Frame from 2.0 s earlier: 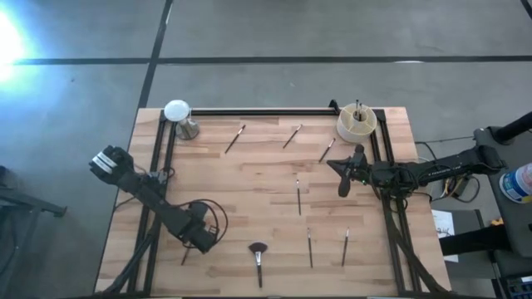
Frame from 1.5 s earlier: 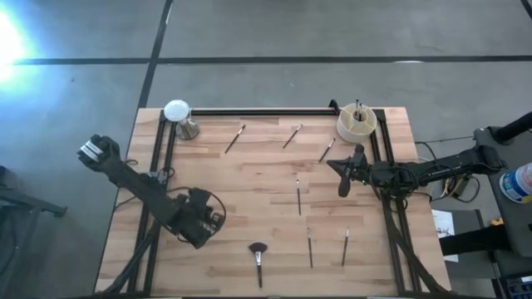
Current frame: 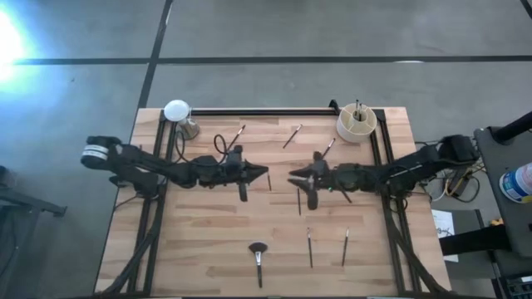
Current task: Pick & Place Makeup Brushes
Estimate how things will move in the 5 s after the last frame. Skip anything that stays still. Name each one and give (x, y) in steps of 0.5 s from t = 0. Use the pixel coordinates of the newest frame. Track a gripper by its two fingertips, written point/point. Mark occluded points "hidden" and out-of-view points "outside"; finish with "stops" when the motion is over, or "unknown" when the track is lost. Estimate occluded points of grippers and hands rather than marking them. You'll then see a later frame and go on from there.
thin black makeup brush: (269, 177) (270, 174) (270, 174) (285, 166) hidden hidden hidden hidden hidden (344, 120) (344, 120)
robot's left gripper: (267, 168)/(267, 168) (270, 169)/(270, 169) (270, 168)/(270, 168) (265, 166)/(265, 166) (258, 166)/(258, 166) (259, 167)/(259, 167) (259, 167)/(259, 167) (259, 165)/(259, 165) (254, 163)/(254, 163) stops
robot's right gripper: (288, 179)/(289, 174) (272, 175)/(274, 167) (265, 173)/(266, 169) (290, 151)/(290, 150) (337, 106)/(337, 106) (342, 97)/(342, 97) (341, 101)/(342, 101) (345, 102)/(347, 101) (332, 133)/(332, 133) (323, 196)/(323, 196) (344, 232)/(345, 232)

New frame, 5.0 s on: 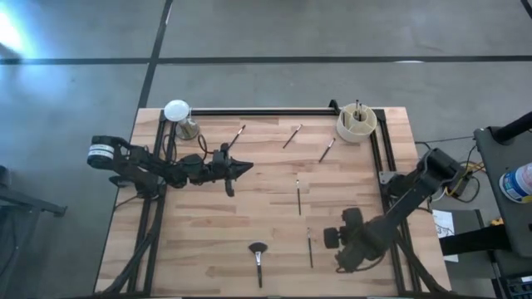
robot's right gripper: (344, 232)/(345, 232) (345, 232)/(351, 232) (346, 232)/(349, 232) (345, 232)/(346, 232) (337, 231)/(337, 231) (324, 215)/(325, 214) (317, 169)/(318, 169) (343, 111)/(343, 111) (335, 96)/(336, 96) (343, 99)/(344, 99) (347, 102)/(347, 102)

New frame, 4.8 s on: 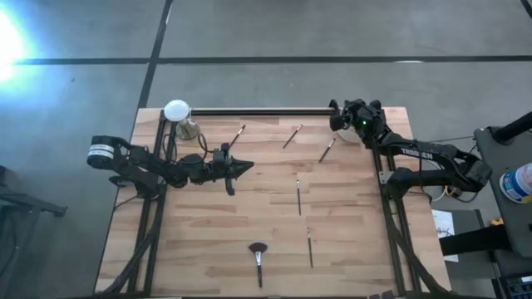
thin black makeup brush: (235, 139) (235, 139) (235, 139) (235, 139) (235, 139) (235, 139) (235, 139) (235, 137) (237, 140) (244, 154) (251, 168)
robot's left gripper: (254, 163)/(254, 163) (254, 163)/(254, 163) (254, 163)/(254, 163) (253, 161)/(253, 161) (246, 138)/(246, 138) (244, 127)/(247, 129) (241, 124)/(245, 126) (241, 127)/(243, 128) (251, 122)/(251, 122) (255, 147)/(255, 147) (255, 155)/(255, 155)
robot's right gripper: (345, 102)/(345, 102) (347, 105)/(347, 105) (345, 105)/(349, 104) (336, 116)/(336, 116) (326, 143)/(326, 143) (327, 147)/(327, 147) (326, 149)/(326, 149) (325, 149)/(325, 149) (324, 151)/(324, 151) (318, 158)/(318, 158) (315, 168)/(315, 168)

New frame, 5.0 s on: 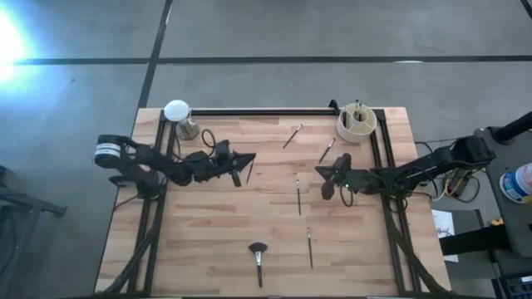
thin black makeup brush: (251, 168) (273, 170) (293, 174) (294, 180) (291, 181) (280, 176) (276, 171) (277, 170) (279, 169) (297, 152) (321, 129)
robot's left gripper: (255, 155)/(255, 155) (275, 160)/(275, 160) (298, 165)/(298, 165) (299, 174)/(299, 174) (298, 174)/(298, 174) (281, 166)/(281, 166) (278, 164)/(278, 164) (278, 164)/(278, 164) (278, 164)/(278, 164) (261, 160)/(261, 163) (257, 162)/(257, 164)
robot's right gripper: (315, 168)/(315, 168) (317, 168)/(317, 168) (316, 170)/(316, 170) (312, 176)/(312, 176) (311, 176)/(311, 175) (304, 177)/(306, 171) (279, 179)/(283, 169) (273, 170)/(277, 161) (273, 167)/(273, 166) (284, 156)/(284, 156) (326, 116)/(326, 115)

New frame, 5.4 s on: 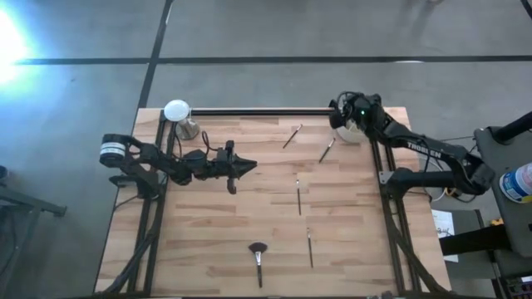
robot's right gripper: (344, 101)/(344, 101) (342, 106)/(343, 106) (344, 112)/(345, 112) (345, 113)/(346, 113) (345, 112)/(347, 112) (344, 111)/(347, 110) (330, 126)/(330, 126) (322, 150)/(322, 150) (320, 168)/(320, 168) (325, 170)/(325, 170) (324, 159)/(330, 160)

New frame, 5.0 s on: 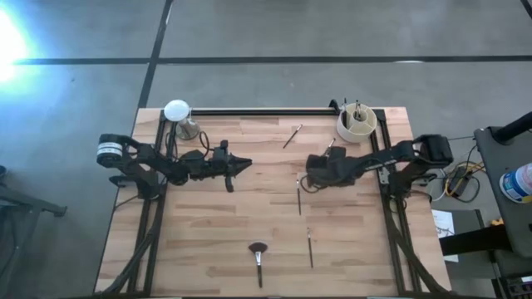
black and silver makeup brush: (327, 150) (327, 150) (326, 151) hidden hidden hidden (325, 186) (326, 186) hidden hidden (339, 133)
robot's right gripper: (324, 159)/(330, 160) (321, 151)/(328, 152) (319, 156)/(324, 156) (323, 173)/(323, 173) (329, 195)/(329, 195) (325, 191)/(332, 189) (321, 176)/(327, 174) (322, 176)/(323, 176) (326, 159)/(326, 159) (336, 138)/(336, 138) (340, 114)/(340, 114)

